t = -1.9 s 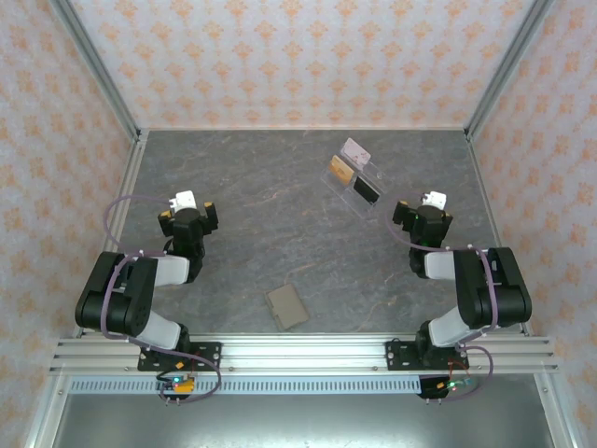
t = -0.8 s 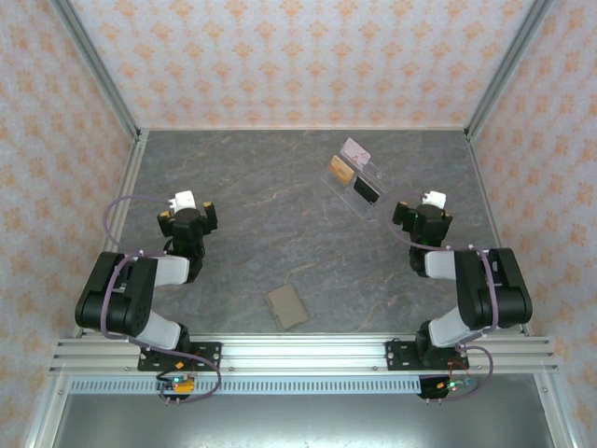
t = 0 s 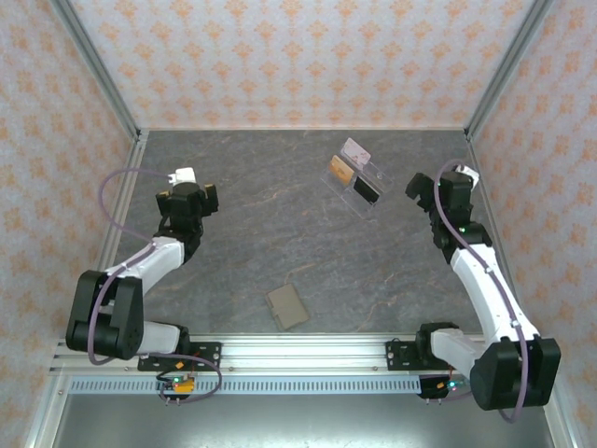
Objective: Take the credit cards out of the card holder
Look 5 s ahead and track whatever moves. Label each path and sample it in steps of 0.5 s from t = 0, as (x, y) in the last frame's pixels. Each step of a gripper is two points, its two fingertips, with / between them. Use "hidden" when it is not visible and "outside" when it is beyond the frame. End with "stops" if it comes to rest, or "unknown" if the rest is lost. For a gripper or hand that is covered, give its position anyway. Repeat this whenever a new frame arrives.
taupe card holder wallet: (287, 307) (287, 307) (287, 307) (287, 307) (289, 308) (297, 277) (299, 248) (298, 236) (293, 234) (281, 237) (274, 239)
robot's left gripper: (170, 194)/(204, 188) (169, 205)/(202, 193) (160, 215)/(193, 201) (158, 217)/(191, 202) (158, 218)/(192, 204) (171, 224)/(203, 209) (234, 234)/(262, 224) (277, 242)/(293, 237) (286, 233)/(288, 232) (250, 224)/(253, 225) (257, 233)/(275, 235)
robot's right gripper: (421, 181)/(451, 200) (324, 215)/(357, 220) (271, 284)/(302, 271) (270, 299)/(300, 285) (274, 299)/(296, 289) (283, 274)/(303, 268) (295, 233)/(312, 236) (293, 220)/(307, 226) (290, 212)/(312, 221) (314, 194)/(343, 203) (336, 188)/(365, 200)

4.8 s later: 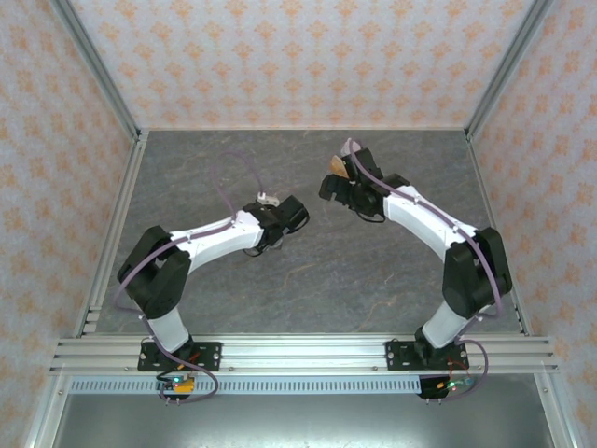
taupe card holder wallet: (274, 239) (274, 239) (274, 239) (277, 240) (285, 243) (287, 243) (288, 242) stops
robot's left gripper: (252, 232)/(261, 234) (240, 224)/(268, 219) (208, 240)/(237, 226) (214, 245)/(242, 230) (235, 243)/(255, 230) (263, 245)/(274, 237) (269, 245)/(278, 237) (276, 239)/(282, 233) stops
robot's right gripper: (328, 191)/(358, 202) (326, 195)/(354, 205) (270, 235)/(295, 232) (275, 246)/(295, 239) (288, 241)/(305, 237) (298, 236)/(310, 236) (299, 239)/(311, 238) (299, 239)/(311, 239) (292, 229)/(307, 231) (290, 238)/(302, 239) (292, 235)/(302, 236)

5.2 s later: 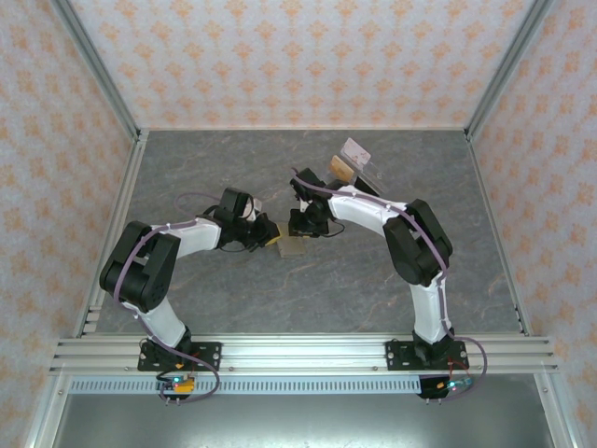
taupe card holder wallet: (291, 239) (291, 239) (288, 241) (284, 237) (280, 238) (276, 240) (278, 240) stops
robot's left gripper: (279, 237)/(280, 236) (279, 238)/(280, 237) (271, 242)/(282, 234) (232, 222)/(256, 205) (218, 228)/(243, 210) (241, 229)/(255, 220) (277, 225)/(279, 224) (293, 229)/(293, 229) (292, 232)/(292, 232) (274, 225)/(283, 221) (255, 237)/(271, 229)
robot's right gripper: (295, 234)/(302, 235) (308, 233)/(313, 233) (303, 236)/(306, 236) (293, 223)/(295, 223) (277, 228)/(278, 228) (307, 228)/(309, 228) (317, 226)/(319, 226) (310, 223)/(320, 224) (305, 229)/(307, 229) (305, 238)/(307, 238) (304, 237)/(306, 237)

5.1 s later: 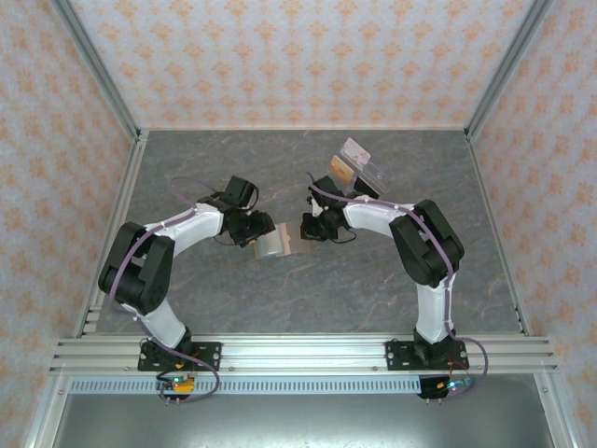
robot's left gripper: (256, 239)/(270, 231) (259, 242)/(269, 236) (262, 241)/(270, 237) (273, 236)/(278, 233) (283, 231)/(292, 226) (289, 227)/(301, 219) (287, 229)/(299, 223) (283, 233)/(292, 228) (282, 238)/(290, 234) stops
robot's right gripper: (304, 237)/(306, 237) (304, 237)/(306, 237) (304, 237)/(306, 237) (304, 237)/(306, 237) (308, 240)/(313, 241) (310, 230)/(316, 231) (312, 226)/(317, 226) (302, 234)/(306, 234) stops

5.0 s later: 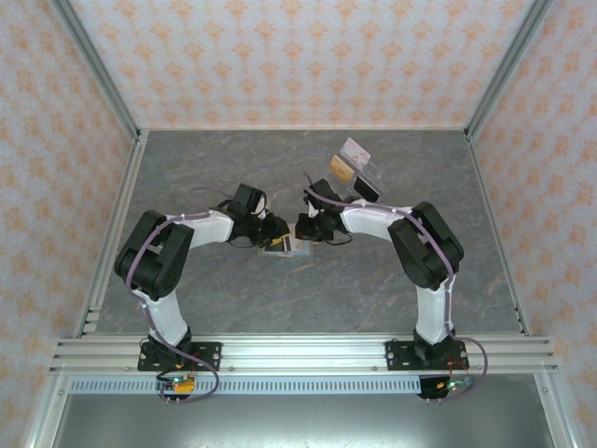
pale pink credit card: (294, 237) (293, 236) (288, 226) (282, 213) (280, 198) (287, 182) (287, 175) (297, 170) (332, 157) (357, 147) (357, 148)
robot's left gripper: (284, 237)/(289, 234) (284, 235)/(286, 234) (278, 234)/(278, 234) (267, 222)/(267, 222) (274, 195)/(274, 195) (280, 181)/(280, 181) (279, 175)/(279, 175) (275, 178)/(277, 175) (239, 208)/(263, 191) (230, 216)/(258, 201) (230, 217)/(258, 203)
robot's right gripper: (299, 236)/(303, 236) (299, 235)/(303, 236) (300, 235)/(304, 235) (297, 233)/(304, 234) (288, 196)/(307, 203) (282, 184)/(293, 192) (286, 184)/(290, 187) (293, 184)/(293, 184) (321, 159)/(321, 159) (365, 148)/(365, 148) (361, 152)/(361, 152)

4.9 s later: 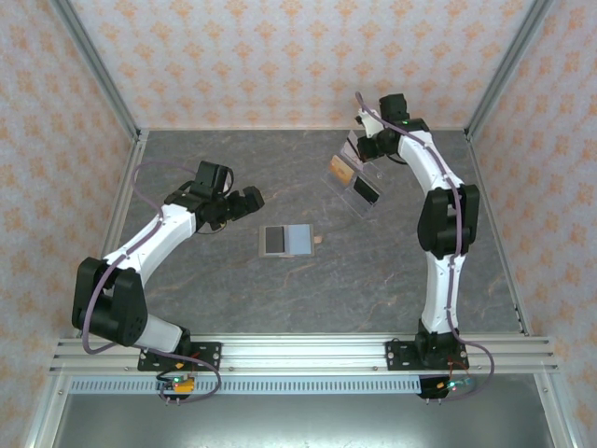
robot's left gripper: (230, 216)/(258, 203) (230, 219)/(259, 206) (232, 220)/(260, 207) (232, 220)/(260, 207) (240, 230)/(264, 219) (254, 236)/(268, 229) (261, 239)/(267, 236) (264, 238)/(266, 237) stops
robot's right gripper: (361, 151)/(361, 151) (362, 153)/(362, 153) (360, 155)/(366, 152) (355, 156)/(371, 152) (310, 205)/(325, 208) (284, 235)/(292, 239) (283, 232)/(287, 234) (284, 236)/(288, 237) (286, 235)/(287, 236) (289, 234)/(289, 234) (294, 233)/(294, 233)

